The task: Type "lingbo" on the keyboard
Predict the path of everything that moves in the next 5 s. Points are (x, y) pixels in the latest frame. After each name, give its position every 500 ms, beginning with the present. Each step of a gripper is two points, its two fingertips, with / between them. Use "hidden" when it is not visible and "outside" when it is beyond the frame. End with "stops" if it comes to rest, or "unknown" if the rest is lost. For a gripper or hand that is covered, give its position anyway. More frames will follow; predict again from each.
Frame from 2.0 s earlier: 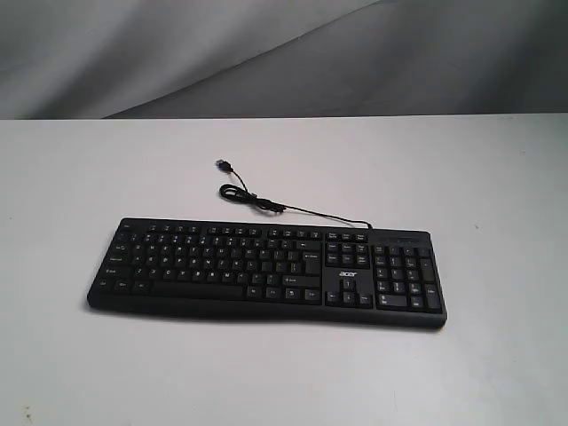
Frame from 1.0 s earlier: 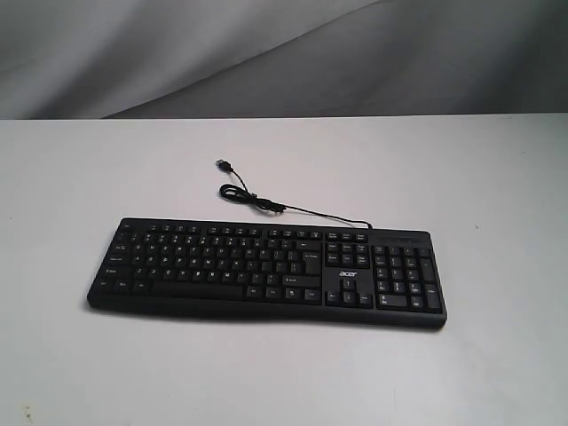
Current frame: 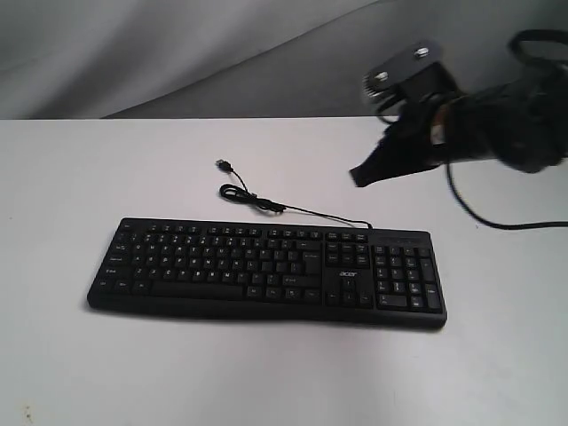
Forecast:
robot's right gripper: (379, 143)/(379, 143) (254, 163)/(254, 163) (238, 242)/(238, 242) (243, 256)/(243, 256) (244, 258)/(244, 258) (225, 235)/(225, 235) (228, 245)/(228, 245) (230, 245)/(230, 245) (212, 247)/(212, 247) (203, 265)/(203, 265) (202, 254)/(202, 254)

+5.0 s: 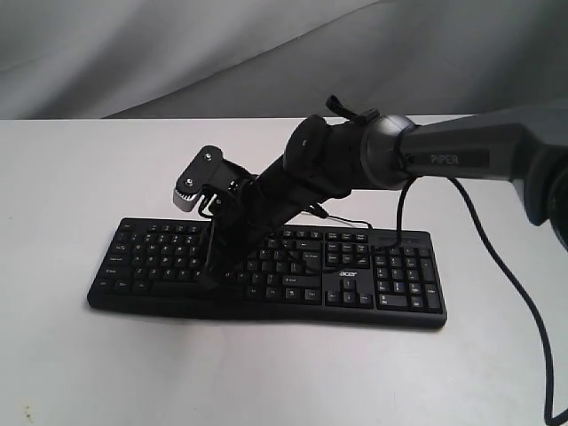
robot's right gripper: (202, 254)/(202, 254) (185, 248)/(185, 248) (188, 254)/(188, 254) (186, 255)/(186, 255) (187, 260)/(187, 260) (189, 267)/(189, 267) (200, 248)/(200, 248) (244, 245)/(244, 245) (241, 243)/(241, 243) (241, 242)/(241, 242) (243, 246)/(243, 246)

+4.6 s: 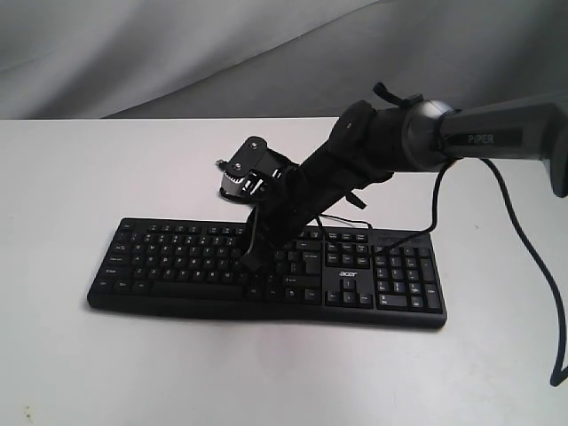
robot's right gripper: (241, 242)/(241, 242) (243, 242)/(243, 242) (261, 128)/(261, 128) outside outside outside outside outside outside stops

